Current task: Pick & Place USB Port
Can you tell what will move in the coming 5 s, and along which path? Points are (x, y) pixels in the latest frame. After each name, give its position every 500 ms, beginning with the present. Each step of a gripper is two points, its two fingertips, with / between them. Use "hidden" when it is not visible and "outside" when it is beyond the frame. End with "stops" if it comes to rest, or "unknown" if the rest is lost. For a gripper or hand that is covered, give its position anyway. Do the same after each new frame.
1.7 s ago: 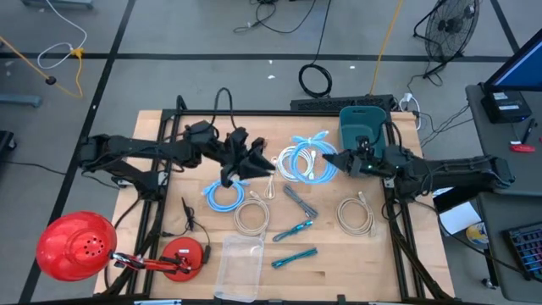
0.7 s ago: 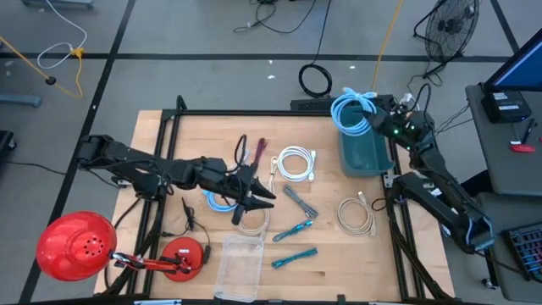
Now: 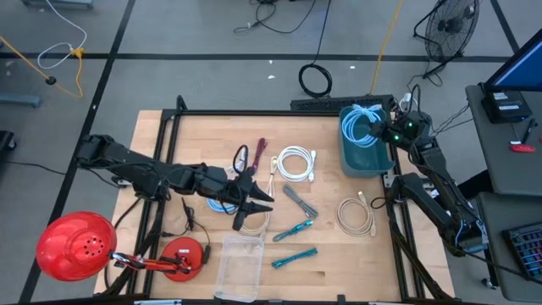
light blue coiled cable: (361, 125) (359, 132) (360, 137) (367, 139) (366, 137) (360, 134) (354, 138) (354, 141) (356, 141) (357, 145) (358, 147)
robot's right gripper: (371, 121)/(371, 121) (368, 127)/(368, 127) (367, 130)/(369, 130) (371, 131)/(376, 132) (373, 131)/(373, 131) (365, 128)/(366, 128) (357, 135)/(357, 135) (356, 134)/(357, 134) (356, 132)/(361, 134) (365, 128)/(374, 129) (376, 129)/(387, 129)

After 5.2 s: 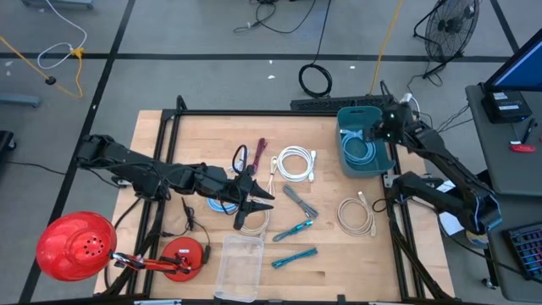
robot's left gripper: (275, 198)/(274, 207) (275, 199)/(273, 207) (274, 199)/(273, 208) (254, 154)/(259, 160) (245, 141)/(251, 144) (250, 152)/(255, 156) (248, 152)/(255, 156) (253, 152)/(260, 158) (252, 156)/(259, 161) (253, 157)/(258, 160) (255, 159)/(255, 160)
robot's right gripper: (369, 126)/(380, 125) (333, 133)/(334, 128) (328, 176)/(323, 165) (310, 166)/(311, 153) (310, 167)/(311, 154) (311, 164)/(312, 151) stops

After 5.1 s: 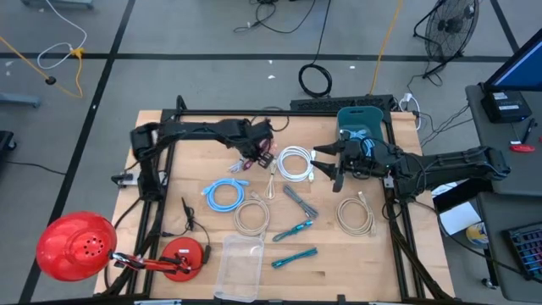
maroon bundled cable: (257, 155) (254, 171) (252, 187) (250, 203) (272, 191) (286, 191) (290, 177) (297, 173) stops
robot's left gripper: (254, 156)/(255, 156) (242, 162)/(242, 163) (241, 196)/(241, 196) (244, 209)/(244, 209) (269, 194)/(269, 195) (282, 195)/(282, 196) (289, 180)/(289, 181) (297, 178)/(297, 179) stops
robot's right gripper: (311, 160)/(313, 148) (311, 160)/(314, 148) (314, 144)/(320, 134) (313, 147)/(318, 136) (309, 172)/(307, 159) (303, 184)/(300, 169) (305, 186)/(300, 172) (303, 183)/(299, 169) stops

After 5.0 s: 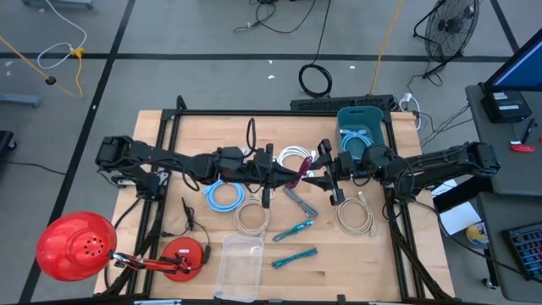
maroon bundled cable: (300, 173) (305, 173) (302, 172) (302, 172) (302, 173) (303, 173) (299, 177) (276, 196) (258, 218) (265, 234) (264, 243)
robot's left gripper: (299, 174)/(299, 175) (303, 174)/(303, 175) (301, 173)/(301, 174) (301, 174)/(301, 174) (301, 174)/(301, 175) (296, 176)/(296, 183) (261, 160)/(264, 167) (223, 163)/(228, 169) (218, 175)/(222, 181) (211, 163)/(217, 169) (210, 164)/(216, 169)
robot's right gripper: (302, 179)/(300, 171) (302, 179)/(300, 171) (301, 180)/(299, 171) (302, 179)/(300, 171) (301, 175)/(300, 173) (300, 176)/(299, 174) (300, 176)/(299, 175) (270, 201)/(269, 200) (257, 220)/(257, 219) (264, 235)/(263, 235) (261, 246)/(261, 245)

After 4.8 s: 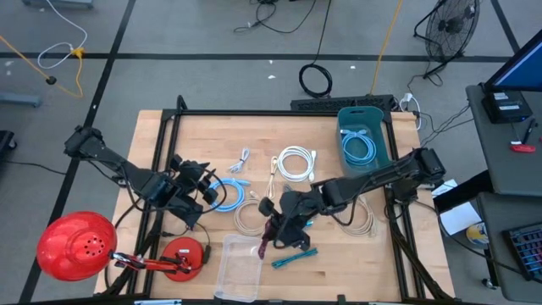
maroon bundled cable: (266, 238) (262, 250) (259, 262) (255, 273) (249, 268) (251, 266) (256, 267) (253, 266) (249, 267) stops
robot's right gripper: (264, 241)/(264, 240) (256, 249)/(255, 249) (253, 257)/(252, 257) (254, 272)/(254, 271) (249, 267)/(249, 267) (252, 266)/(251, 265) (257, 266)/(256, 266) (254, 264)/(253, 264) (254, 264)/(251, 263) (242, 255)/(240, 254) (233, 216)/(233, 214)

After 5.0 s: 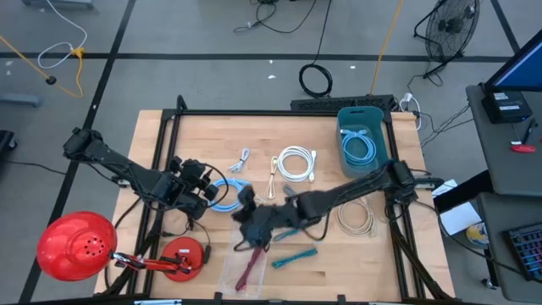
robot's left gripper: (206, 164)/(212, 169) (206, 164)/(212, 168) (209, 164)/(215, 169) (216, 164)/(222, 169) stops
robot's right gripper: (233, 216)/(233, 214) (258, 125)/(259, 123) (303, 106)/(304, 104) (295, 162)/(295, 159) (297, 166)/(299, 154) (291, 164)/(293, 154) (297, 164)/(299, 154) (302, 179)/(301, 170) (301, 182)/(300, 173) (300, 176)/(301, 171) (293, 164)/(295, 161)

